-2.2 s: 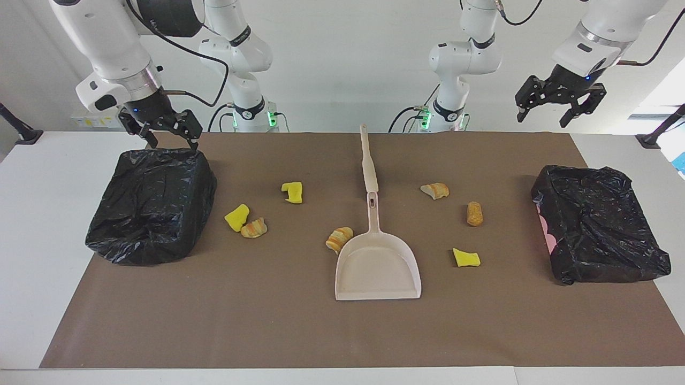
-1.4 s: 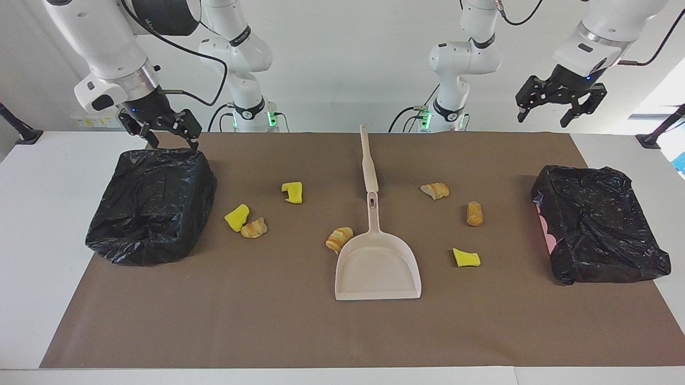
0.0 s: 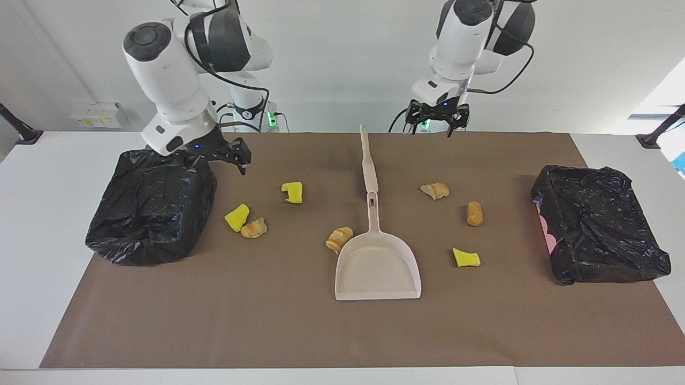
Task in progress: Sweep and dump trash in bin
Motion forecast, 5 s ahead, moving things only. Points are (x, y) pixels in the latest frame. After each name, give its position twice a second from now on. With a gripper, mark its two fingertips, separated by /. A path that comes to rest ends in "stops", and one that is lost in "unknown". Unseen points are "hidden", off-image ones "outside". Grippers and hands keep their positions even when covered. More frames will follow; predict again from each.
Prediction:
beige dustpan: (377, 260) (377, 260) (377, 260) (377, 260) (377, 260) (377, 260) (377, 260) (377, 260) (376, 262) (379, 258) (380, 239)
beige hand brush: (368, 164) (368, 164) (368, 164) hidden hidden hidden (429, 168) (454, 171) (485, 175) (477, 183) (458, 186)
brown bread roll: (474, 214) (474, 214) (474, 214) (474, 214) (474, 214) (474, 214) (474, 214) (474, 214) (474, 214) (470, 216) (457, 220)
robot's left gripper: (417, 132)/(449, 135) (370, 142)/(398, 143) (354, 144)/(380, 146) (358, 147)/(373, 148) (365, 146)/(372, 146) (392, 140)/(399, 140) (425, 146)/(433, 145) (459, 154)/(466, 151) (464, 161)/(470, 157) (444, 170)/(450, 167) (434, 165)/(441, 163)
robot's right gripper: (204, 175)/(241, 172) (272, 198)/(306, 197) (315, 203)/(347, 204) (342, 211)/(373, 213) (359, 215)/(380, 217) (361, 215)/(380, 217) (362, 214)/(380, 216) (367, 215)/(377, 215) (359, 215)/(369, 214) (346, 210)/(354, 205) (338, 204)/(343, 197)

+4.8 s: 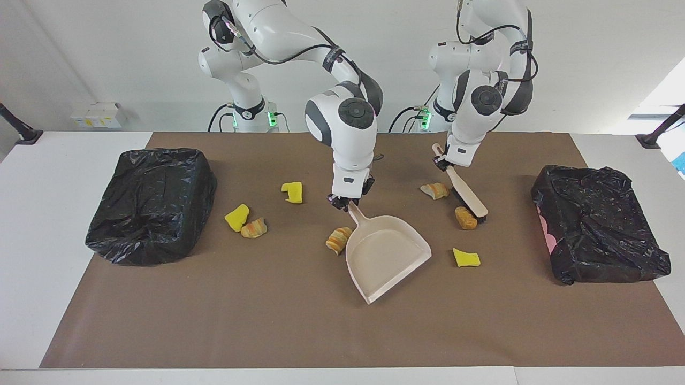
beige dustpan: (383, 251) (377, 224) (364, 213) stops
beige hand brush: (463, 189) (451, 182) (451, 167) (446, 176) (437, 185) (394, 192) (394, 205) (450, 228) (494, 244) (493, 241) (469, 228)
small croissant piece: (435, 190) (435, 190) (435, 190) (432, 192) (424, 192) (379, 194) (368, 200) stops
brown bread roll: (466, 218) (448, 221) (446, 221) (446, 221) (445, 223) (428, 233) stops
yellow and green sponge piece: (466, 258) (466, 258) (466, 258) (466, 258) (466, 258) (466, 258) (466, 258) (466, 258) (466, 258) (455, 255) (435, 250)
robot's left gripper: (437, 170)/(444, 168) (431, 152)/(438, 150) (426, 152)/(431, 147) (420, 171)/(425, 167) (416, 171)/(423, 171) (383, 169)/(390, 169) (381, 178)/(388, 179) (438, 202)/(446, 202) (503, 219)/(512, 222) (506, 215)/(514, 218) (463, 197)/(471, 201)
robot's right gripper: (344, 207)/(351, 200) (328, 205)/(330, 196) stops

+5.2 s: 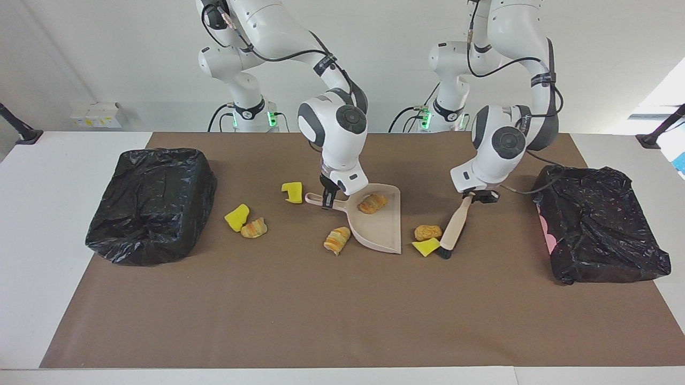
beige dustpan: (366, 215) (366, 215) (366, 215) (356, 218) (350, 219) (356, 219) (366, 221) (367, 221) (367, 221) (314, 219) (267, 217)
beige hand brush: (457, 221) (419, 210) (401, 203) (395, 194) (389, 184) (381, 172) (375, 159) (379, 150) (383, 145) (375, 147) (371, 148)
small croissant piece: (371, 203) (371, 203) (370, 203) (361, 205) (356, 206) (362, 206) (370, 205) (372, 206) (372, 206) (320, 201) (274, 198)
brown bread roll: (428, 232) (380, 225) (363, 225) (353, 228) (346, 228) (350, 227) (355, 227) (355, 227) (355, 227) (301, 227) (253, 227)
yellow and green sponge piece: (426, 247) (402, 240) (390, 238) (389, 231) (385, 220) (383, 213) (385, 210) (386, 213) (386, 214) (335, 207) (290, 202)
robot's left gripper: (441, 191)/(449, 194) (408, 183)/(416, 186) (398, 176)/(405, 179) (398, 170)/(405, 172) (387, 157)/(394, 159) (378, 150)/(385, 152) (375, 133)/(382, 134) (381, 121)/(388, 122) (372, 126)/(379, 125) (365, 129)/(371, 128) (363, 129)/(369, 129)
robot's right gripper: (325, 208)/(327, 200) (325, 208)/(327, 200) (325, 208)/(327, 200) (310, 208)/(312, 199) (307, 203)/(310, 195) (317, 202)/(320, 195) (323, 198)/(328, 192) (324, 197)/(329, 190) (305, 198)/(310, 191) (251, 198)/(256, 189) (178, 202)/(183, 193)

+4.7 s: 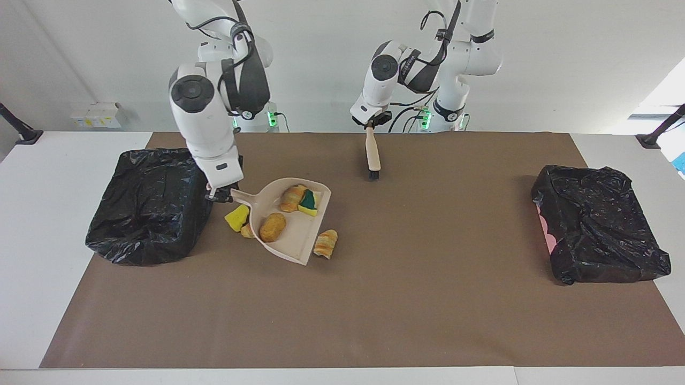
beige dustpan: (286, 217) (253, 217) (188, 209) (155, 193) (107, 172) (109, 166) (125, 166) (171, 178) (223, 199) (307, 234) (346, 242)
small croissant piece: (292, 198) (260, 197) (198, 191) (167, 176) (129, 163) (162, 175) (168, 176) hidden (168, 176) stops
brown bread roll: (272, 227) (240, 227) (175, 220) (141, 205) (106, 188) (159, 222) (167, 229) stops
yellow and green sponge piece: (308, 203) (276, 202) (213, 196) (182, 181) (143, 170) (173, 182) (178, 184) hidden (178, 184) stops
robot's left gripper: (364, 128)/(371, 128) (363, 130)/(369, 130) (359, 130)/(374, 130) (358, 139)/(384, 140) (391, 166)/(421, 169) (456, 165)/(492, 168) (505, 137)/(547, 143) (518, 133)/(560, 138) stops
robot's right gripper: (225, 201)/(231, 192) (150, 199)/(155, 190) (91, 179)/(97, 169) (38, 144)/(46, 135) (61, 151)/(67, 142) (40, 126)/(47, 118) (74, 140)/(81, 133) (134, 165)/(140, 157) (213, 187)/(220, 180) (272, 193)/(281, 188) (323, 192)/(333, 190)

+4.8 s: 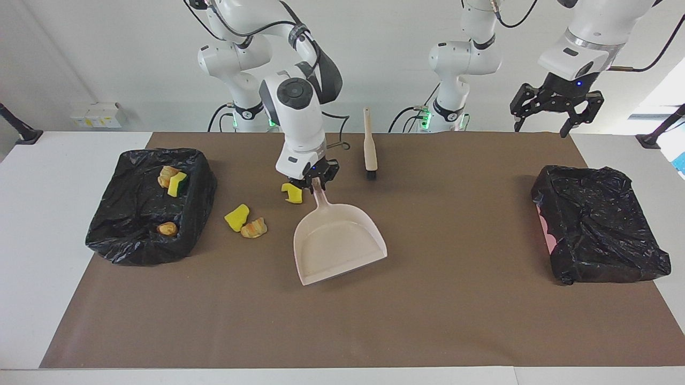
beige dustpan: (337, 238) (366, 249) (382, 256) (382, 257) (382, 257) (382, 257) (382, 257) (382, 257) (383, 257) (387, 256) (392, 253)
robot's left gripper: (519, 130)/(562, 134) (519, 128)/(561, 133) (517, 126)/(558, 130) (517, 128)/(559, 133) (475, 162)/(514, 167) (407, 187)/(440, 192) (373, 208)/(403, 210) (366, 215)/(395, 216) (375, 219)/(384, 219) (385, 217)/(394, 218) (412, 208)/(422, 212)
robot's right gripper: (310, 192)/(320, 189) (352, 201)/(362, 200) (368, 212)/(384, 212) (351, 191)/(382, 190) (351, 149)/(380, 149) (349, 130)/(375, 130) (351, 131)/(375, 131) (359, 135)/(375, 135) (364, 135)/(372, 135) stops

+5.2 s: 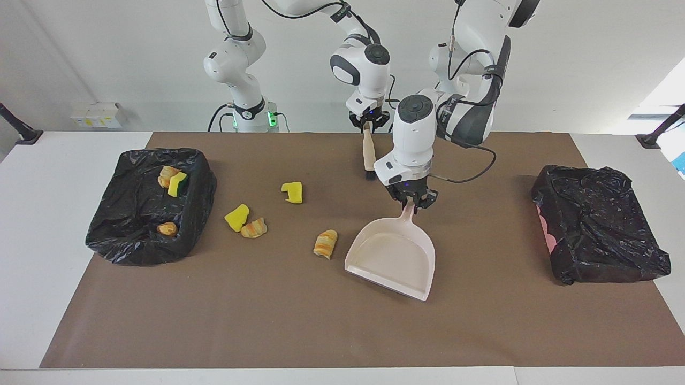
beige dustpan: (393, 251) (393, 244) (394, 231) (389, 226) (385, 223) (384, 221) (384, 221) (384, 221) (384, 221) (384, 220) (382, 216)
beige hand brush: (369, 147) (364, 146) (323, 152) (254, 174) (223, 186) (226, 193) (262, 206) (324, 209) (342, 202) (307, 187) (277, 166)
striped croissant: (325, 244) (325, 244) (325, 244) (325, 244) (325, 244) (325, 244) (331, 245) (357, 245) (369, 241) (362, 239) (360, 234)
yellow sponge piece: (237, 217) (237, 217) (237, 217) (237, 217) (237, 217) (238, 218) (273, 224) (340, 223) (373, 216) (372, 215) (371, 211)
golden pastry chunk: (254, 228) (254, 228) (254, 228) (254, 228) (254, 228) (254, 228) (288, 230) (355, 224) (390, 215) stops
robot's left gripper: (418, 208)/(426, 213) (434, 209)/(440, 216) (427, 206)/(430, 214) (425, 206)/(428, 214) (421, 205)/(424, 213) stops
robot's right gripper: (363, 130)/(370, 130) (342, 127)/(349, 128) (300, 138)/(307, 141) (245, 157)/(252, 160) (233, 165)/(240, 168) (245, 178)/(252, 180) (282, 189)/(289, 189) (334, 190)/(341, 188) (334, 180)/(341, 178) (298, 159)/(305, 159) (281, 138)/(288, 141)

